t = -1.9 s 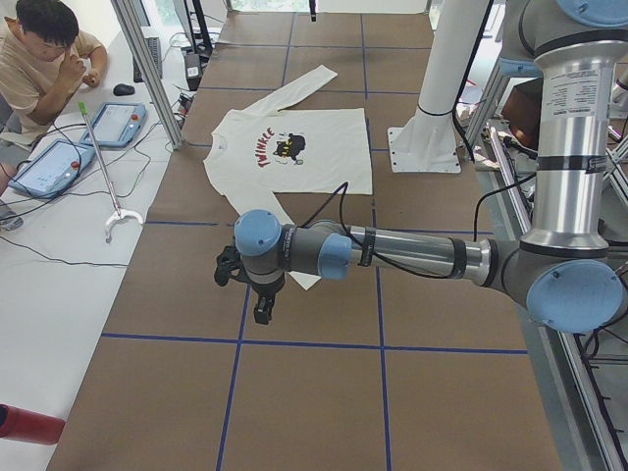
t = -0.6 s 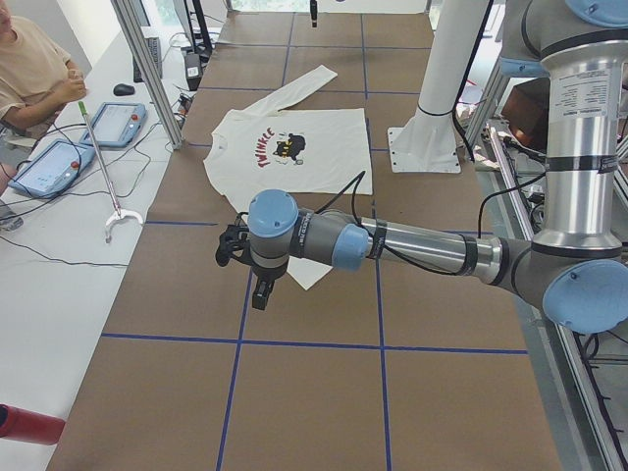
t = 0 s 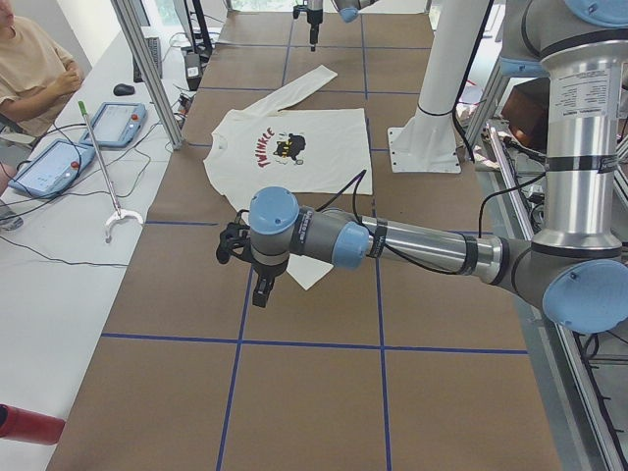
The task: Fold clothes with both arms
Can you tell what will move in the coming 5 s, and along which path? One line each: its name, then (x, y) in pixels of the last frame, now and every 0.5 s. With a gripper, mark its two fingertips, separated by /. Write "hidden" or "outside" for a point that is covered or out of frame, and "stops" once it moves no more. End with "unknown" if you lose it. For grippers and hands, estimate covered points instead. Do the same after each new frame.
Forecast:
robot's left gripper: (263, 300)/(274, 267) (262, 298)/(273, 265) (261, 297)/(273, 264) (261, 296)/(273, 263) (261, 292)/(273, 260) (262, 289)/(274, 257) (262, 288)/(274, 255) (266, 272)/(277, 240) (281, 247)/(286, 220) (293, 274)/(293, 251) (300, 287)/(299, 269)
robot's right gripper: (313, 52)/(315, 45) (316, 69)/(320, 63) (320, 71)/(323, 66) (322, 69)/(322, 69) (315, 79)/(315, 78) (283, 108)/(283, 108) (262, 143)/(263, 143) (264, 164)/(267, 162) (264, 162)/(275, 157) (274, 130)/(284, 127) (277, 116)/(288, 113)

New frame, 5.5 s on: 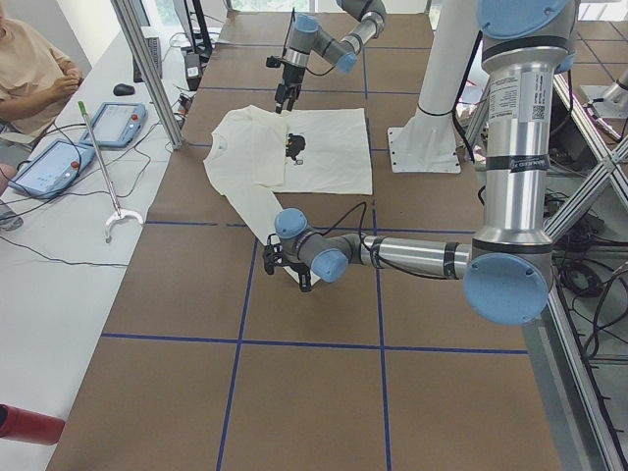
cream long-sleeved shirt: (285, 166) (285, 166) (285, 162) (285, 158) (286, 155) stops
robot's left gripper: (308, 289)/(307, 272) (310, 288)/(310, 278) (313, 255)/(313, 254) (295, 174)/(295, 173) (270, 109)/(270, 109) (272, 98)/(272, 98) (277, 98)/(276, 92) (296, 106)/(294, 90) (312, 118)/(309, 100) (313, 127)/(310, 110) (315, 130)/(312, 112)
robot's right gripper: (279, 114)/(289, 112) (279, 115)/(289, 112) (280, 112)/(290, 110) (285, 91)/(294, 89) (286, 70)/(294, 67) (286, 60)/(293, 58) (287, 60)/(294, 57) (295, 68)/(302, 65) (326, 99)/(334, 94) (351, 115)/(359, 109) (356, 115)/(364, 108)

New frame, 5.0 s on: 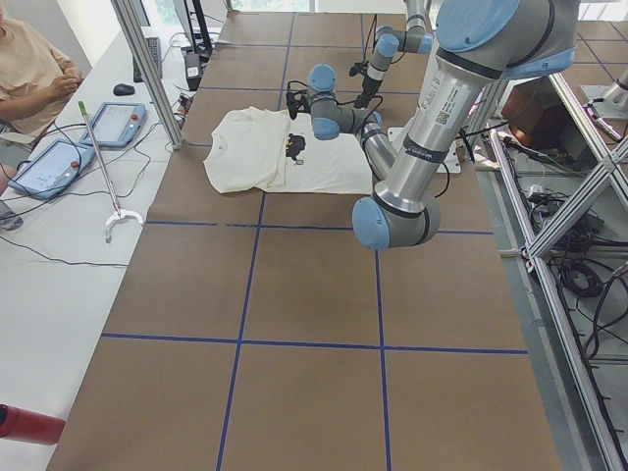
robot's left gripper: (315, 130)/(311, 112) (316, 131)/(313, 114) (317, 131)/(314, 114) (339, 144)/(335, 128) (365, 176)/(359, 162) (370, 191)/(363, 178) (374, 196)/(367, 183) (375, 196)/(370, 186) (375, 197)/(371, 189) (374, 193)/(373, 193) (381, 178)/(381, 178)
robot's right gripper: (356, 115)/(364, 108) (359, 115)/(364, 110) (362, 111)/(362, 111) (366, 106)/(366, 106) stops

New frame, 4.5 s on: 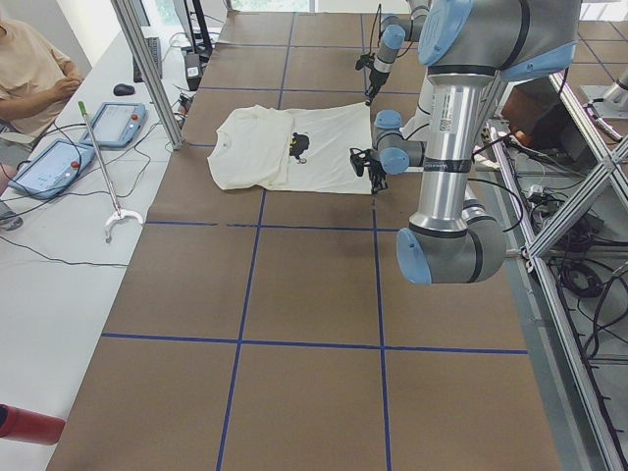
cream long-sleeved shirt: (292, 149) (298, 146) (297, 145) (286, 147) (275, 148) (266, 148) stops
robot's left gripper: (374, 193)/(374, 192) (382, 177)/(382, 177) (384, 159)/(384, 158) (330, 151)/(330, 150) (269, 166)/(269, 165) (241, 177)/(241, 177) (234, 184)/(234, 184) (232, 183)/(231, 179) (235, 179)/(235, 173) (242, 176)/(242, 170) (244, 178)/(243, 172)
robot's right gripper: (368, 106)/(368, 106) (369, 102)/(370, 102) (365, 93)/(366, 92) (324, 88)/(324, 88) (283, 92)/(283, 92) (260, 99)/(260, 99) (254, 105)/(254, 104) (252, 105)/(254, 104) (275, 103)/(283, 98) (290, 101)/(299, 97) (294, 105)/(303, 100)

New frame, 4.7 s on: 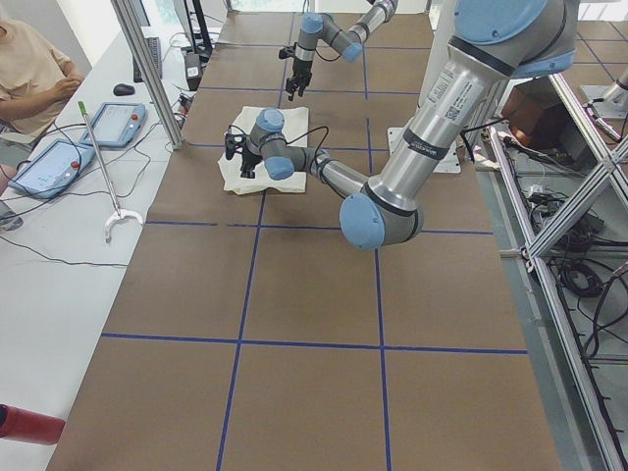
robot's left gripper: (243, 177)/(243, 171) (244, 178)/(243, 172) (245, 171)/(244, 164) (245, 164)/(245, 157) stops
robot's right gripper: (291, 102)/(300, 98) (298, 108)/(307, 104) (301, 110)/(311, 106) (302, 111)/(311, 107) (304, 112)/(310, 110) (305, 110)/(305, 110) (305, 110)/(305, 110) (300, 109)/(305, 107) (301, 112)/(310, 109) stops

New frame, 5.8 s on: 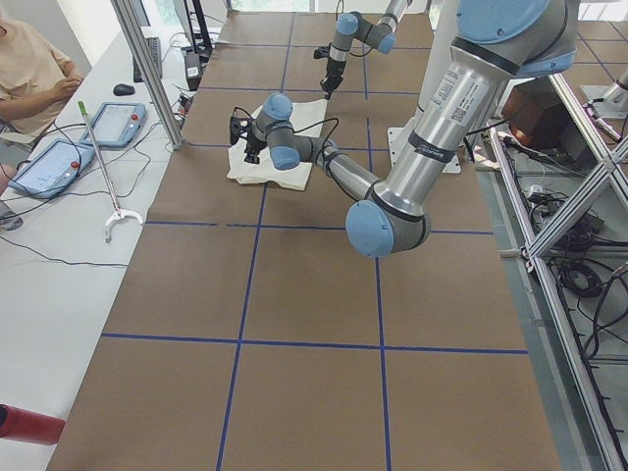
cream long-sleeved shirt: (277, 145) (296, 139) (315, 133) (330, 129) (330, 129) (330, 129) (330, 129) (329, 129) (327, 130) (312, 138) (293, 148)
robot's left gripper: (247, 161)/(247, 153) (270, 155)/(268, 146) (303, 158)/(299, 147) (331, 167)/(325, 156) (333, 172)/(327, 162) (330, 172)/(325, 163) (328, 172)/(324, 164) (326, 173)/(322, 166) (319, 172)/(319, 172) (286, 168)/(286, 168) (228, 157)/(228, 156)
robot's right gripper: (328, 100)/(328, 100) (375, 101)/(375, 101) (398, 103)/(401, 99) (362, 92)/(373, 86) (347, 87)/(358, 82) (343, 89)/(355, 84) (344, 90)/(355, 85) (344, 90)/(355, 85) (345, 91)/(356, 86) (344, 93)/(355, 88) (337, 98)/(348, 95)

